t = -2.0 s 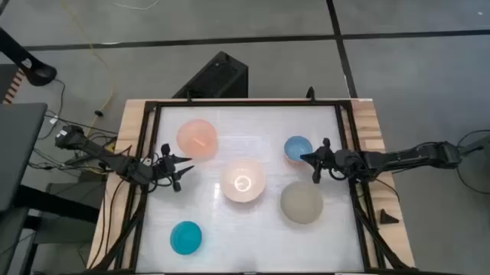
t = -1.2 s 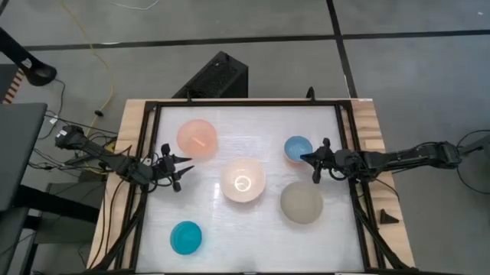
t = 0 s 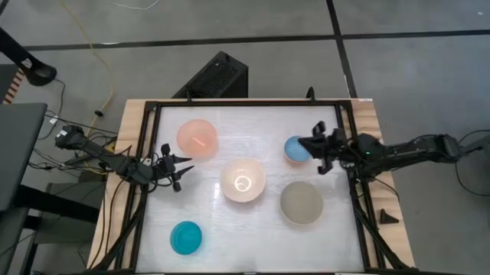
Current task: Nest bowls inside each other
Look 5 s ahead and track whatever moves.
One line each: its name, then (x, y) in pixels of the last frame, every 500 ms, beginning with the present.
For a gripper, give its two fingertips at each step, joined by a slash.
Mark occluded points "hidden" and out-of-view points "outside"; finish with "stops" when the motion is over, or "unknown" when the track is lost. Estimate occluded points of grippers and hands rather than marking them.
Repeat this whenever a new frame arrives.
pink bowl: (197, 139) (197, 139) (197, 139) (197, 139) (198, 138) (205, 132) (222, 147) (229, 170) (233, 180) stops
right gripper: (298, 139)/(298, 141) (239, 150)/(239, 153) (207, 148)/(207, 160) (204, 145)/(206, 162) (207, 147)/(210, 161) (209, 149)/(210, 154) (224, 165)/(225, 169) (231, 189)/(232, 192) (234, 198)/(235, 201) (235, 198)/(236, 204) (236, 197)/(237, 205)

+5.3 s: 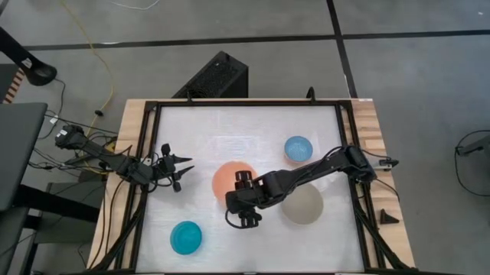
gray bowl: (302, 202) (302, 202) (302, 202) (302, 202) (302, 202) (302, 202) (302, 202) (302, 202) (301, 202) (298, 197) (297, 189)
right gripper: (237, 196)/(238, 206) (234, 201)/(230, 219) (235, 198)/(231, 223) (236, 196)/(231, 223) (273, 190)/(270, 210) (298, 205)/(294, 227) (286, 205)/(282, 228) (286, 205)/(280, 225) (286, 207)/(282, 217) (286, 207)/(284, 210) (285, 201)/(283, 204)

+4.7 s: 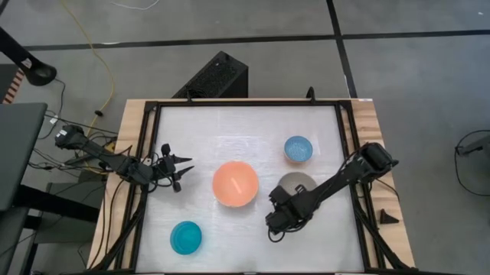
gray bowl: (297, 193) (296, 186) (258, 181) (232, 173) (226, 180) (230, 180) (235, 179) stops
right gripper: (286, 205)/(284, 209) (284, 199)/(282, 202) (250, 199)/(249, 202) (229, 197)/(228, 200) (226, 202)/(226, 205) (230, 200)/(230, 203) (233, 198)/(233, 201) stops

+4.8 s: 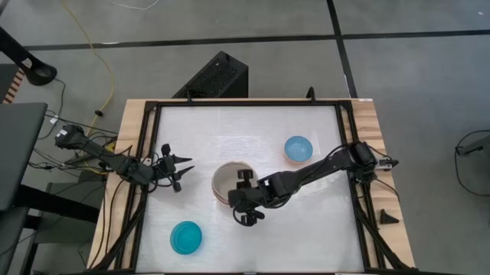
small blue bowl: (298, 149) (298, 149) (298, 149) (298, 149) (298, 149) (298, 149) (298, 149) (298, 149) (297, 148) (286, 151) (269, 157)
right gripper: (232, 196)/(233, 203) (230, 194)/(230, 206) (229, 201)/(228, 217) (233, 203)/(232, 221) (252, 186)/(250, 204) (277, 158)/(272, 175) (293, 144)/(285, 160) (292, 149)/(284, 162) (289, 153)/(286, 158) (279, 158)/(278, 161) (265, 166)/(264, 169)

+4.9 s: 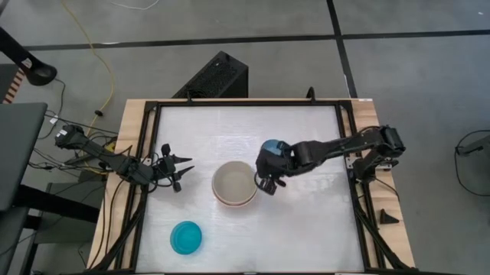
small blue bowl: (274, 154) (246, 170) (234, 177) (232, 179) stops
right gripper: (270, 163)/(269, 166) (245, 180)/(244, 183) (233, 188)/(233, 191) (232, 190)/(232, 193) (233, 189)/(233, 192) (233, 189)/(233, 192) (233, 188)/(233, 194) (233, 187)/(233, 197) (223, 200)/(226, 212) (205, 225)/(212, 239) (195, 242)/(203, 253)

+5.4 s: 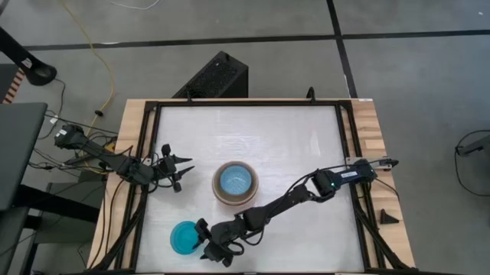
teal bowl: (186, 238) (188, 235) (190, 232) (194, 229) (209, 218) (224, 193) (234, 176) (234, 174) (237, 178) stops
right gripper: (192, 248)/(200, 259) (195, 245)/(200, 253) (197, 242)/(200, 247) (202, 240)/(203, 242) (217, 229)/(219, 231) (232, 203)/(234, 206) (241, 185)/(243, 187) (240, 183)/(242, 186) (243, 186)/(245, 189) stops

